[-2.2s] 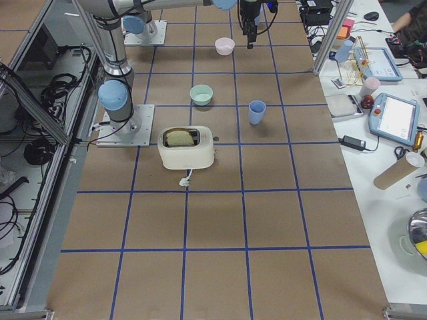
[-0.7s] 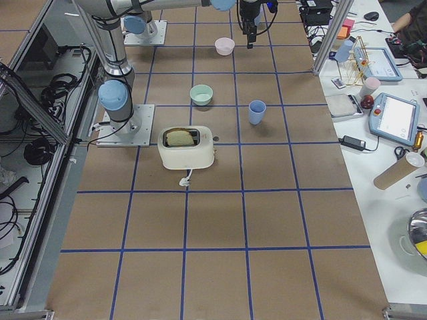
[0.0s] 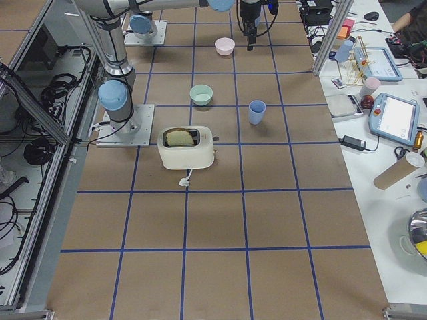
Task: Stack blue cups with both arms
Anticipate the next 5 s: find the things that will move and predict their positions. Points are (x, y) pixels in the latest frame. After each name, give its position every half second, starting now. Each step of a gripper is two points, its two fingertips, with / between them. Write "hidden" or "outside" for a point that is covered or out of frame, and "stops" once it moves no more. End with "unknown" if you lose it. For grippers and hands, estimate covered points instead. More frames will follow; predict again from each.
blue cup: (256, 18) (256, 18) (256, 18) (256, 29) (257, 44) (257, 60) (259, 63) (260, 63) (260, 63) (260, 63) hidden
robot's left gripper: (250, 4)/(251, 12) (253, 10)/(254, 18) (255, 14)/(255, 18) (257, 20)/(257, 20) (254, 41)/(254, 41) (259, 57)/(259, 57) (259, 57)/(260, 61) (257, 23)/(259, 32) outside outside outside
robot's right gripper: (246, 36)/(250, 50) (246, 36)/(249, 49) (246, 36)/(249, 49) (246, 36)/(249, 49) (246, 36)/(250, 49) (246, 36)/(250, 49) (246, 36)/(250, 49) (246, 36)/(250, 50) (247, 37)/(250, 50) (253, 48)/(256, 62) (260, 73)/(264, 88)

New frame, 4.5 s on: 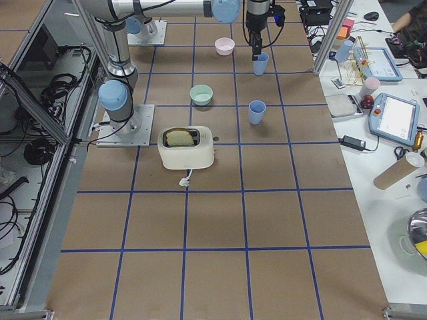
blue cup: (256, 112) (256, 112) (256, 112) (256, 112) (256, 113) (258, 106) (266, 85) (272, 65) (275, 49) (271, 49) (267, 48)
robot's right gripper: (252, 46)/(255, 60) (260, 72)/(264, 86) (262, 95)/(266, 110) (258, 107)/(261, 121) (256, 113)/(258, 123) (259, 115)/(259, 115) (268, 94)/(268, 95) (274, 63)/(274, 64) (274, 49)/(274, 50) (269, 45)/(269, 46) (265, 47)/(265, 48)

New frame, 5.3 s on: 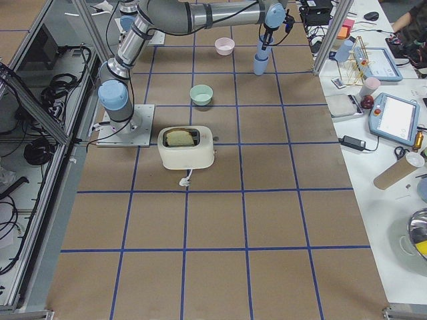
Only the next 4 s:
blue cup: (264, 48) (263, 52) (262, 56) stops
robot's right gripper: (263, 49)/(263, 49) (262, 52)/(262, 52) (264, 52)/(263, 56) (269, 49)/(271, 61) (261, 48)/(265, 61) (245, 40)/(249, 53) (242, 36)/(246, 49) (246, 36)/(249, 50) (246, 36)/(249, 50)

